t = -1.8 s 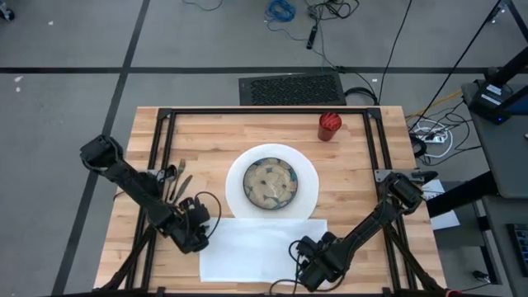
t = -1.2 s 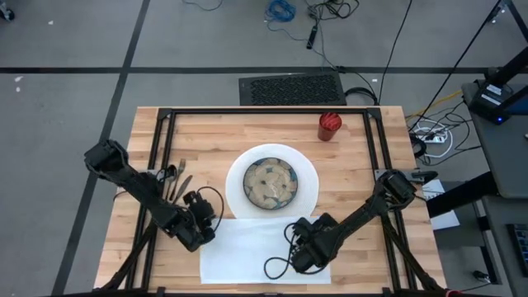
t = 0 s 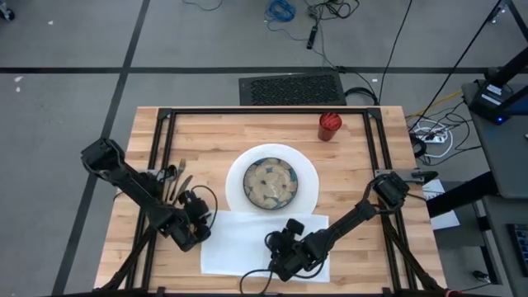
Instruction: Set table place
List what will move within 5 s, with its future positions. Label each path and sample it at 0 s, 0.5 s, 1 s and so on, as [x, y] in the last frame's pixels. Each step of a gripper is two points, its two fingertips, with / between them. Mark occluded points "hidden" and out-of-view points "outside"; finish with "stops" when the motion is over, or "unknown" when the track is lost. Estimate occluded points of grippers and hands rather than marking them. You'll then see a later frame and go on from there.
robot's left gripper: [207, 209]/[210, 215] [217, 222]/[219, 229] [213, 222]/[215, 228] [210, 224]/[212, 231] [208, 224]/[209, 231] [211, 226]/[213, 233] [214, 226]/[215, 233] [210, 230]/[209, 237] [213, 240]/[210, 247] stops
robot's right gripper: [270, 248]/[274, 238] [263, 230]/[268, 220] [262, 231]/[267, 222] [276, 221]/[282, 213] [281, 223]/[288, 215] [274, 225]/[281, 217] [278, 235]/[286, 227] [263, 262]/[270, 256] [261, 267]/[270, 264] [267, 267]/[276, 265] [272, 267]/[275, 266]

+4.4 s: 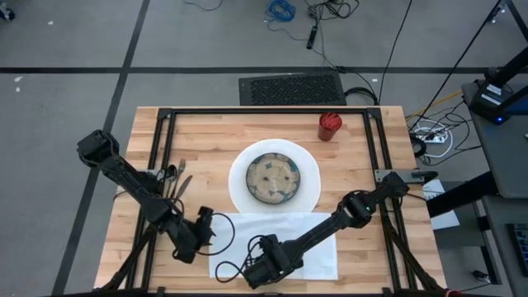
robot's right gripper: [265, 266]/[274, 264] [270, 267]/[276, 266] [273, 267]/[273, 267] [267, 270]/[277, 268] [270, 270]/[273, 269] [272, 271]/[272, 271] [267, 250]/[277, 248] [267, 229]/[273, 227] [272, 237]/[272, 237] [265, 226]/[273, 224] [270, 227]/[271, 227]

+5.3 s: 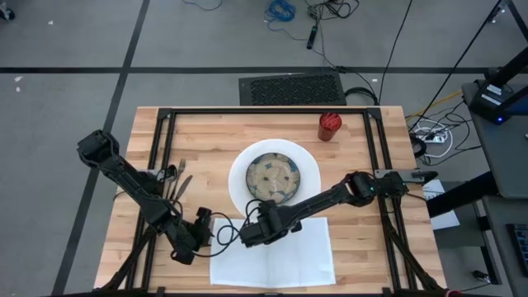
robot's left gripper: [214, 239]/[211, 246] [214, 238]/[211, 246] [214, 238]/[211, 245] [214, 238]/[211, 245] [218, 238]/[214, 245] [220, 239]/[216, 246] [228, 235]/[225, 242] [255, 225]/[251, 233] [276, 226]/[268, 237] [279, 225]/[270, 234] [282, 224]/[272, 233]
robot's right gripper: [270, 227]/[270, 227] [262, 245]/[270, 244] [265, 253]/[273, 252] [267, 277]/[274, 276] [266, 273]/[273, 272] [266, 275]/[270, 274] [273, 271]/[273, 271] [286, 267]/[286, 267] stops

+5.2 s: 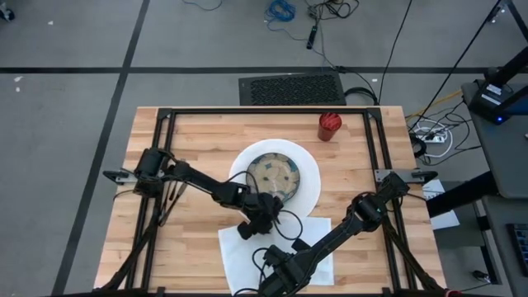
white cloth napkin: [276, 254] [276, 254] [277, 251] [275, 243] [264, 236] [231, 236] [208, 232] [204, 238] [217, 242] [207, 235] [198, 229]
robot's left gripper: [279, 224]/[270, 233] [278, 224]/[272, 229] [276, 227]/[276, 227] [270, 218]/[270, 218] [248, 214]/[248, 214] [213, 219]/[213, 219] [196, 218]/[196, 218] [207, 220]/[207, 220] [223, 220]/[223, 220] [207, 210]/[207, 210] [190, 209]/[190, 209]
robot's right gripper: [284, 265]/[284, 265] [284, 265]/[284, 265] [284, 265]/[284, 265] [283, 261]/[283, 261] [266, 255]/[266, 255] [229, 246]/[229, 246] [205, 248]/[205, 248] [205, 246]/[205, 246] [215, 255]/[215, 255] [201, 239]/[201, 239] [184, 239]/[184, 239]

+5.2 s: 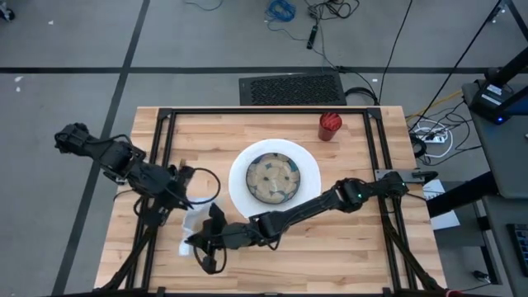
white cloth napkin: [194, 226] [216, 237] [238, 247] [258, 242] [270, 242] [275, 243] [279, 243] stops
robot's left gripper: [193, 210]/[193, 210] [230, 232]/[230, 232] [261, 229]/[261, 229] [281, 219]/[281, 219] [291, 220]/[291, 220] [298, 215]/[296, 220] [264, 203]/[261, 211] [241, 210]/[239, 217] [237, 212]/[235, 220] [240, 212]/[238, 219] [241, 210]/[240, 218]
robot's right gripper: [185, 241]/[185, 241] [210, 264]/[210, 264] [253, 265]/[253, 265] [285, 270]/[285, 270] [300, 274]/[300, 274] [310, 276]/[310, 276] [296, 266]/[306, 262] [276, 222]/[282, 216] [311, 207]/[315, 199] [305, 216]/[307, 209] [306, 219]/[307, 213]

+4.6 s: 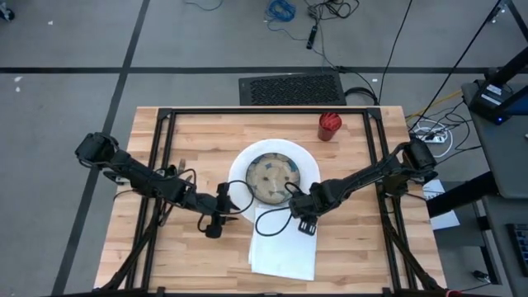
white cloth napkin: [283, 243] [283, 243] [283, 243] [285, 242] [291, 239] [299, 235] [317, 228] [320, 228] [319, 229] [313, 234] [315, 243]
robot's left gripper: [240, 211]/[239, 219] [241, 210]/[240, 218] [241, 210]/[240, 218] [241, 210]/[240, 218] [241, 210]/[240, 218] [241, 210]/[240, 218] [242, 210]/[241, 218] [242, 210]/[241, 218] [252, 216]/[250, 224] [259, 238]/[257, 246] [274, 259]/[272, 267]
robot's right gripper: [305, 218]/[307, 210] [308, 219]/[309, 213] [310, 218]/[311, 213] [309, 219]/[310, 216] [309, 211]/[309, 211] [315, 217]/[315, 217] [336, 207]/[336, 207] [347, 203]/[349, 200] [308, 221]/[314, 212] [288, 254]/[292, 244] [283, 258]/[287, 246]

